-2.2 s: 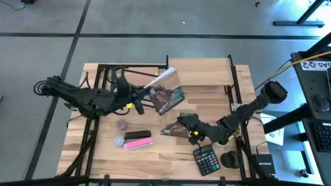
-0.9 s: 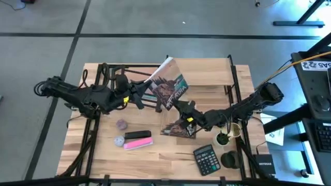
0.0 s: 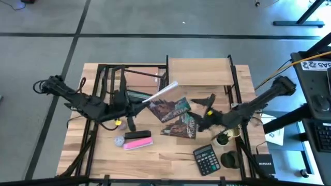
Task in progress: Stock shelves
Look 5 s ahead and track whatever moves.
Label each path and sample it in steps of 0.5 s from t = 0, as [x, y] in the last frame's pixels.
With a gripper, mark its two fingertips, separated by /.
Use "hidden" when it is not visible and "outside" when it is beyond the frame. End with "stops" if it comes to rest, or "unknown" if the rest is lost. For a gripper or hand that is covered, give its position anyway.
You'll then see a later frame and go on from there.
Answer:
Acadia picture book: [168, 103] [165, 111] [166, 113] [168, 114] [182, 116] [186, 123] [182, 123] [179, 125] stops
left gripper: [149, 102]/[150, 104] [150, 108]/[150, 110] [150, 108]/[150, 112] [146, 104]/[147, 112] [131, 103]/[132, 113] [122, 101]/[123, 110] [121, 101]/[122, 109] [121, 101]/[123, 110] [121, 94]/[124, 102] [113, 82]/[121, 89] [113, 86]/[122, 89]
right gripper: [190, 100]/[187, 112] [193, 99]/[195, 113] [181, 103]/[183, 113] [179, 111]/[181, 115] [192, 117]/[193, 119] [194, 120]/[196, 121] [189, 118]/[191, 119] [185, 114]/[189, 117] [184, 109]/[189, 115] [182, 113]/[187, 121] [181, 115]/[186, 123]

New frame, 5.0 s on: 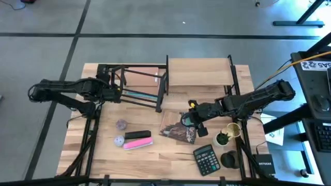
black metal book rack: [139, 88] [139, 88] [138, 88] [140, 86] [145, 79] [165, 74] [185, 69] [205, 64] [202, 62] [199, 60] [198, 60]
wooden desk shelf: [200, 73] [200, 73] [201, 73] [202, 72] [201, 72] [200, 73] [200, 73] [200, 73] [197, 73] [195, 72] [193, 72]
left gripper: [113, 87]/[123, 89] [116, 90]/[125, 92] [117, 89]/[119, 90] [116, 83]/[118, 84] [115, 76]/[118, 77] [135, 70]/[138, 71] [155, 64]/[157, 65] [175, 57]/[177, 59] [173, 57]/[175, 58] [171, 56]/[173, 58] [170, 58]/[173, 59]
right gripper: [181, 115]/[186, 123] [179, 116]/[182, 126] [173, 115]/[174, 126] [172, 113]/[173, 121] [179, 104]/[179, 113] [193, 97]/[192, 107] [207, 90]/[205, 100] [221, 83]/[219, 94] [224, 81]/[220, 89] [227, 78]/[220, 85] [228, 78]/[221, 84]

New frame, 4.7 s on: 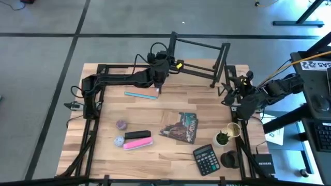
salmon pink book: [143, 82] [143, 82] [143, 82] [143, 82] [143, 82] [143, 84] [143, 88] [143, 92] [143, 99] [143, 110] [143, 114]
left gripper: [170, 56]/[173, 58] [170, 59]/[173, 60] [168, 56]/[174, 62] [154, 57]/[162, 66] [144, 71]/[149, 78] [142, 82]/[146, 87] [141, 88]/[145, 93] [141, 95]/[144, 98] [141, 94]/[144, 98] [141, 90]/[145, 94] [142, 83]/[145, 86]
right gripper: [228, 78]/[221, 83] [228, 78]/[221, 84] [228, 79]/[221, 84] [226, 79]/[219, 86] [209, 94]/[206, 103] [200, 110]/[199, 119] [200, 120]/[200, 130] [201, 131]/[201, 140] stops

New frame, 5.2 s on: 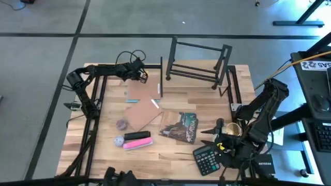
Acadia picture book: [179, 127] [179, 127] [184, 131] [195, 139] [196, 140] stops
Acadia picture book: [179, 124] [179, 124] [184, 130] [194, 138] [195, 139] stops
salmon pink book: [143, 114] [143, 114] [146, 117] [153, 130] stops
salmon pink book: [144, 86] [145, 91] [148, 109] [154, 124] [155, 125] stops
black stapler: [137, 135] [137, 135] [137, 136] [141, 146] stops
pink stapler: [138, 144] [138, 144] [138, 144] [140, 153] stops
left gripper: [142, 80]/[145, 82] [142, 89]/[145, 91] [144, 109]/[148, 108] [147, 126]/[150, 125] [154, 102]/[158, 105] [162, 79]/[165, 86] [168, 60]/[172, 69] [171, 59]/[173, 67] [171, 60]/[173, 64] [170, 60]/[172, 62] [164, 56]/[166, 58]

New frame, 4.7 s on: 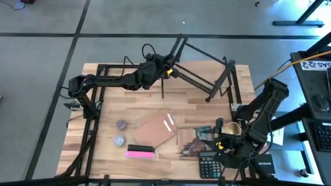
black metal book rack: [200, 67] [193, 57] [162, 53] [137, 52] [128, 53] [131, 65] [131, 73] [130, 72] [128, 71] [129, 70] [132, 70]
left gripper: [170, 59]/[172, 62] [159, 54]/[162, 56] [128, 54]/[131, 55] [105, 56]/[108, 57] [99, 59]/[103, 59] [105, 70]/[108, 70] [107, 76]/[112, 76] [104, 75]/[115, 75] [103, 73]/[114, 72] [102, 71]/[113, 71] [106, 71]/[117, 72]

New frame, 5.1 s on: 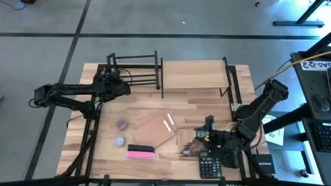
Acadia picture book: [197, 142] [197, 142] [197, 142] [197, 142] [197, 142] [196, 142] [194, 142] [192, 142] [190, 142] stops
salmon pink book: [154, 131] [154, 131] [153, 131] [152, 131] [152, 130] [151, 130] [152, 131] [153, 129] [155, 125] [161, 121] [174, 125]
black calculator: [210, 165] [210, 165] [210, 165] [209, 165] [209, 166] [209, 166] [209, 168] [209, 171] stops
left gripper: [107, 71]/[118, 72] [105, 71]/[116, 72] [102, 69]/[114, 71] [103, 67]/[114, 73] [108, 77]/[120, 84] [125, 104]/[136, 108] [136, 124]/[146, 128] [139, 128]/[147, 133] [139, 123]/[146, 128] [139, 113]/[146, 118] [140, 111]/[145, 116]
right gripper: [193, 129]/[194, 138] [175, 135]/[179, 143] [165, 134]/[171, 143] [160, 132]/[166, 140] [160, 132]/[166, 139] [160, 132]/[166, 139] [158, 132]/[164, 140] [157, 130]/[162, 136] [161, 123]/[164, 127] [170, 113]/[172, 118] [182, 105]/[184, 117]

